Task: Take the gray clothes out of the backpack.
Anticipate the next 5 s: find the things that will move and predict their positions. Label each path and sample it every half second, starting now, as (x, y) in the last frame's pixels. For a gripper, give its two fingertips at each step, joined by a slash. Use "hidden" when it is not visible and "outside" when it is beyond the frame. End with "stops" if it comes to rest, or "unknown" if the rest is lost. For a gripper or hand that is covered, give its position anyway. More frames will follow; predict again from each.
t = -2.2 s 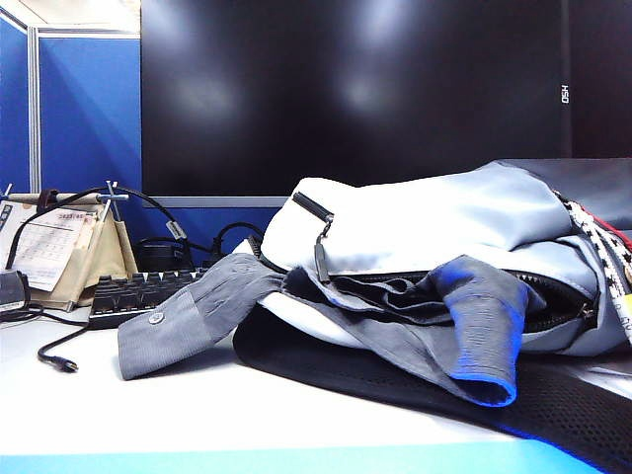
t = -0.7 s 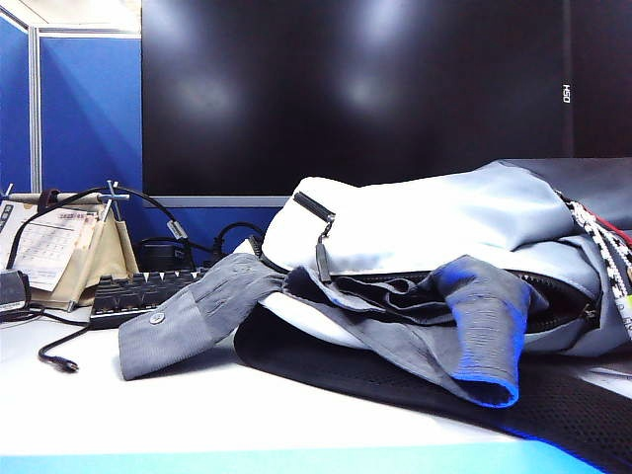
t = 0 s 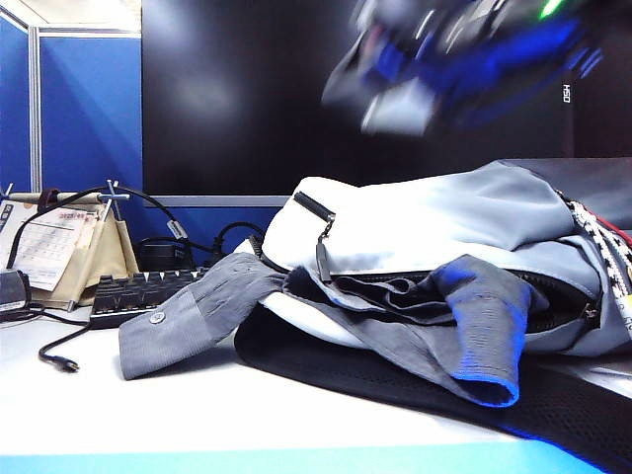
gray shirt: (367, 302) (367, 304) (367, 302) (367, 286) (367, 262) (365, 261) (367, 260) (366, 258) (295, 228) (154, 164) (42, 166)
white and gray backpack: (466, 278) (466, 280) (468, 274) (473, 256) (480, 240) stops
left gripper: outside outside outside outside outside (382, 181)/(371, 163) (437, 209)/(421, 192) (476, 234)/(459, 221) (381, 195)/(376, 189) (210, 104)/(206, 98) (62, 96)/(59, 90)
right gripper: (364, 128)/(324, 101) (332, 212)/(294, 195) (322, 201)/(307, 193) (359, 102)/(353, 96) (416, 28)/(412, 21) (413, 20)/(409, 13) (412, 18)/(408, 11) (412, 17)/(408, 11) (414, 16)/(410, 9) (420, 14)/(416, 7) (418, 22)/(414, 15)

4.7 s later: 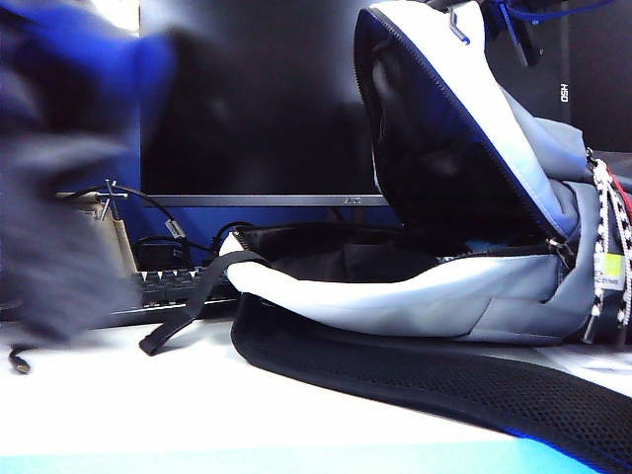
gray shirt: (61, 148) (27, 180) (50, 248) (61, 278) stops
white and gray backpack: (479, 238) (478, 242) (470, 272) (466, 294) stops
left gripper: (101, 77)/(97, 71) (33, 111)/(29, 104) outside outside outside outside outside outside outside outside outside
right gripper: (421, 17)/(417, 10) (415, 26)/(411, 19) (428, 44)/(428, 6) (429, 17)/(425, 0) outside outside outside outside outside outside outside

